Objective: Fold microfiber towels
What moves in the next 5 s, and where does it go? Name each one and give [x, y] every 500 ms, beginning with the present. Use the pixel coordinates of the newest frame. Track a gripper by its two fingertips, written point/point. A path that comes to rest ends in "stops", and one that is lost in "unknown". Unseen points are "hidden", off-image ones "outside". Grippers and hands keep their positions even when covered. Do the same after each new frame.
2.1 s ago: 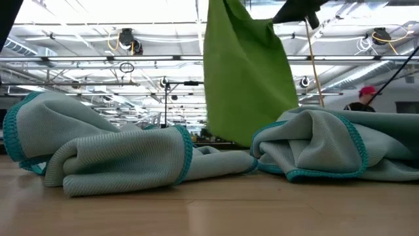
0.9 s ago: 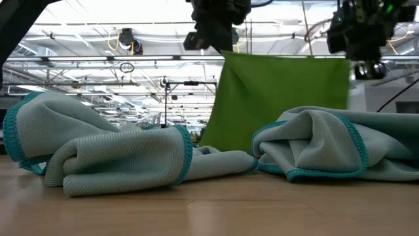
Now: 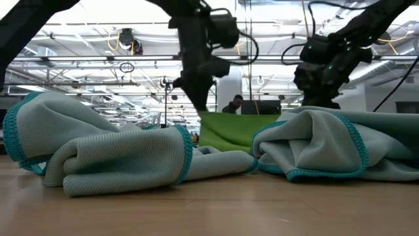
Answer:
green microfiber towel: [252, 134] [247, 140] [249, 148] stops
robot's left gripper: [202, 115]/[202, 115] [209, 121]/[210, 121] [202, 122]/[208, 122] [188, 124]/[204, 121] [193, 133]/[221, 128] [196, 153]/[220, 148] [197, 159]/[217, 154] [202, 157]/[203, 157] [200, 152]/[201, 152] stops
robot's right gripper: [298, 117]/[298, 117] [291, 127]/[291, 127] [287, 119]/[293, 125] [325, 114]/[334, 121] [323, 111]/[328, 119] [332, 108]/[335, 117] [341, 105]/[341, 116] [252, 85]/[257, 99] [208, 98]/[209, 111] [190, 110]/[186, 123] [182, 124]/[178, 138]

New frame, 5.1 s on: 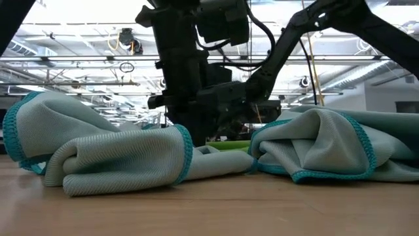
green microfiber towel: [246, 147] [245, 147] [230, 130] [245, 102] [290, 36] [266, 108] [257, 125] [265, 131] [267, 138] [267, 144] [267, 148]
robot's left gripper: [200, 150]/[201, 150] [192, 151]/[193, 151] [193, 110]/[194, 110] [211, 66]/[211, 66] outside [228, 101]/[228, 101] [236, 93]/[236, 92] [248, 107]/[248, 106] [254, 116]/[259, 113] [255, 96]/[265, 83] [243, 123]/[256, 114]
robot's right gripper: [178, 130]/[175, 143] [179, 137]/[178, 142] [210, 105]/[210, 106] [253, 67]/[253, 67] outside [263, 98]/[263, 98] [266, 102]/[266, 102] [287, 122]/[287, 122] [301, 131]/[303, 135] [308, 103]/[315, 120] [286, 96]/[293, 109]

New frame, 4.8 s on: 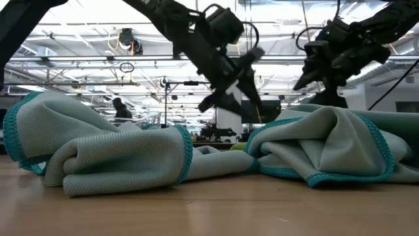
green microfiber towel: [267, 148] [267, 148] [267, 148] [267, 148] [266, 144] [264, 130] [251, 107] [250, 122] [248, 114] [254, 123] [262, 129]
robot's left gripper: [250, 117]/[262, 108] [225, 135]/[241, 126] [226, 147]/[246, 135] [233, 156]/[248, 147] [247, 154]/[248, 153] [246, 130]/[247, 130] [226, 76]/[226, 76] [219, 106]/[219, 106] [226, 94]/[226, 95] [224, 120]/[224, 120] [232, 117]/[233, 116]
robot's right gripper: [293, 88]/[300, 106] [281, 109]/[290, 121] [281, 129]/[290, 139] [292, 143]/[297, 152] [284, 143]/[286, 148] [288, 135]/[288, 136] [256, 83]/[256, 83] [279, 105]/[279, 105] [263, 88]/[263, 88] [287, 120]/[287, 120] [306, 110]/[306, 110]

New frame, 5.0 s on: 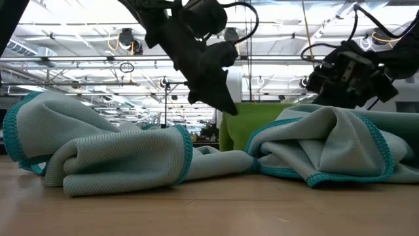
green microfiber towel: [262, 129] [262, 132] [264, 135] [268, 145] [268, 144] [268, 145] [267, 146] [267, 147] [264, 133] [260, 109] [245, 55]
robot's left gripper: [232, 117]/[233, 116] [231, 121]/[231, 120] [239, 115]/[240, 115] [233, 145]/[238, 144] [242, 106]/[251, 100] [253, 122]/[264, 117] [260, 142]/[271, 138] [260, 144]/[271, 140] [258, 142]/[268, 138] [219, 76]/[230, 65] [235, 49]/[247, 29]
robot's right gripper: [306, 110]/[306, 110] [306, 131]/[306, 131] [316, 121]/[316, 121] [317, 141]/[318, 145] [304, 126]/[320, 148] [347, 129]/[375, 146] [329, 133]/[359, 150] [309, 139]/[336, 157] [305, 148]/[311, 153] [274, 94]/[274, 95] [262, 29]/[262, 30]

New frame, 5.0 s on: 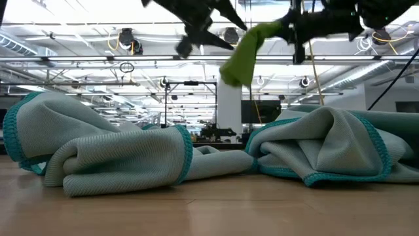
green microfiber towel: [245, 55] [246, 30] [246, 21] [246, 23] [245, 25] [242, 24] [239, 24] [236, 20] [235, 17] [188, 41] [149, 74]
robot's left gripper: [235, 49]/[247, 29] [244, 40]/[243, 9] [236, 25]/outside [238, 16]/outside [239, 17]/outside [239, 24]/[229, 3] [244, 35]/[231, 16] [236, 38]/[228, 21] [226, 27]/[226, 26] [188, 36]/[189, 36] [145, 52]/[145, 52]
robot's right gripper: [262, 29]/[262, 30] outside outside outside outside/[262, 1] [255, 1]/[254, 2] [254, 0]/[254, 2] outside [254, 2]/[252, 6] outside/[256, 18] [262, 2]/[258, 22]

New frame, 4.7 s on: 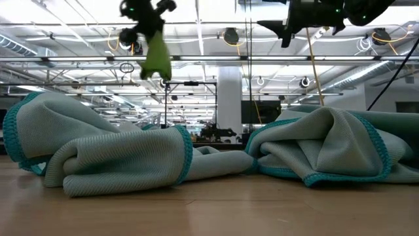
green microfiber towel: [156, 58] [144, 85] [139, 97] [143, 102] [144, 105] [142, 107] [134, 115] [126, 115] [125, 118] [125, 123] [124, 128]
robot's left gripper: [161, 46]/[162, 45] [137, 67]/[138, 67] [138, 77]/[138, 76] [141, 86]/[141, 86] [136, 95]/[137, 94] [141, 88]/[141, 88] [134, 103]/[134, 103] [119, 100]/[120, 99] [95, 112]/[110, 109] [76, 101]/[98, 99] [109, 103]/[123, 99]

